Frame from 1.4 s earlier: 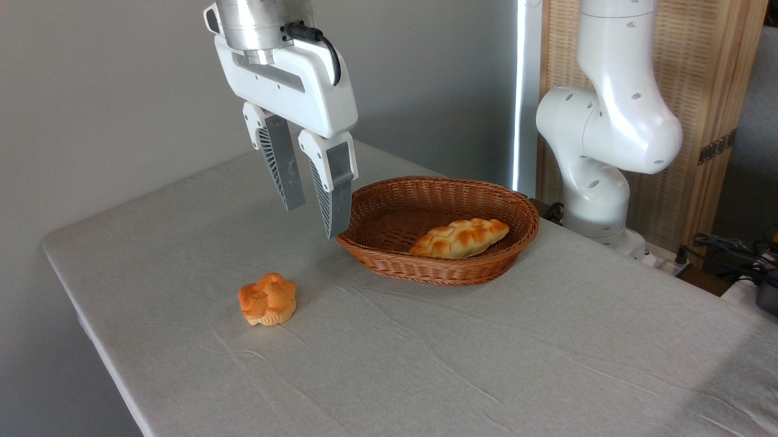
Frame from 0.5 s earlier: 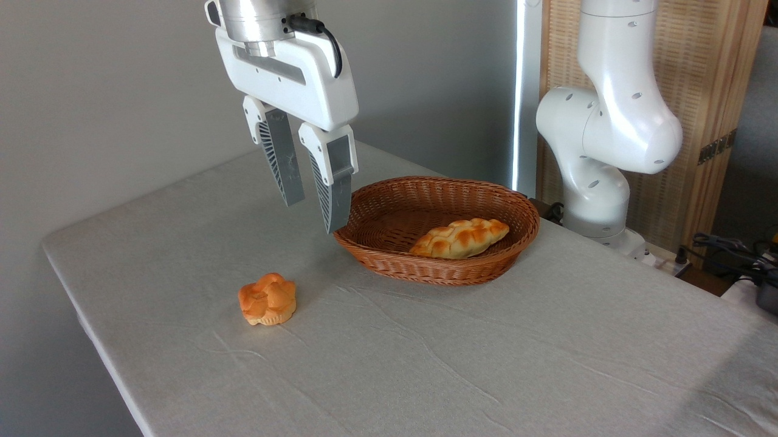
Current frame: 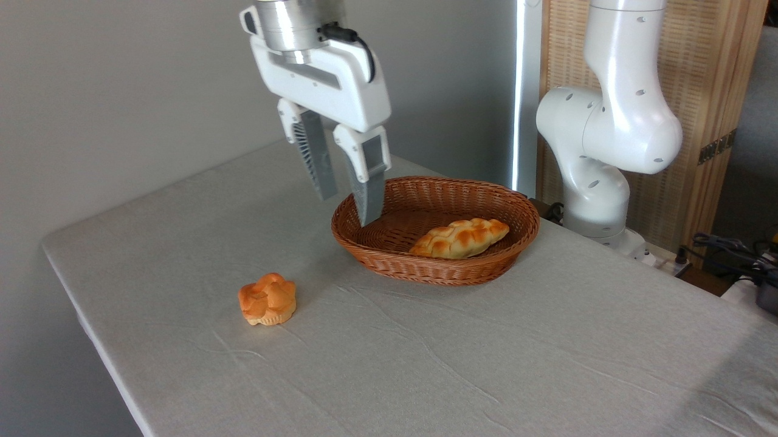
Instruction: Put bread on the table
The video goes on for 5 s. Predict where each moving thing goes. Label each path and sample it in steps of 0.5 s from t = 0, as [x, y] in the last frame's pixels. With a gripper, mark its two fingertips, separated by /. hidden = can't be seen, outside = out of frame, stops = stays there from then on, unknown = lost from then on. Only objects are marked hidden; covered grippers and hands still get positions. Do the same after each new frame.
braided bread loaf: [458, 240] [458, 240] [458, 240] [458, 240] [457, 241] [456, 241] [455, 241] [443, 229] [414, 207] [394, 264] [373, 321]
robot gripper: [329, 197]/[370, 223] [368, 203]/[404, 228] [407, 210]/[439, 233] [446, 216]/[474, 238] [445, 224]/[472, 249] [445, 232]/[469, 257] [450, 240]/[464, 254] [441, 230]/[452, 241] [415, 203]/[428, 214] [390, 255]/[411, 273] [364, 307]/[394, 332]

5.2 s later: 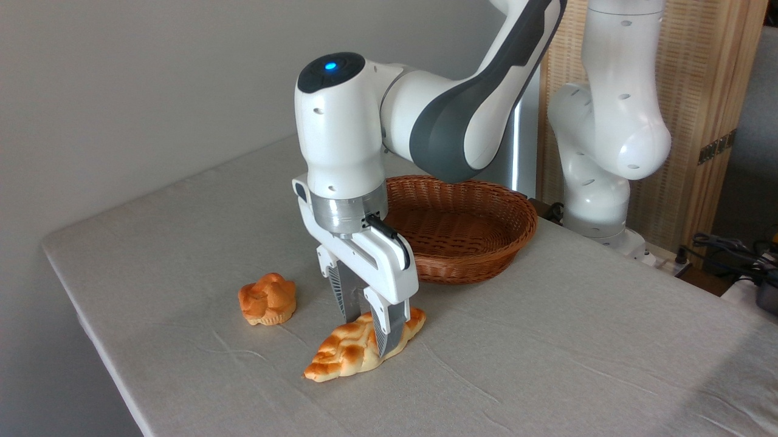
robot gripper: [354, 328]/[388, 356] [319, 259]/[362, 289] [284, 211]/[330, 240] [250, 192]/[291, 217] [249, 188]/[291, 212] [248, 199]/[292, 221] [252, 199]/[293, 222] [256, 213]/[294, 236] [258, 246]/[298, 268] [254, 250]/[298, 273] [261, 224]/[310, 249]

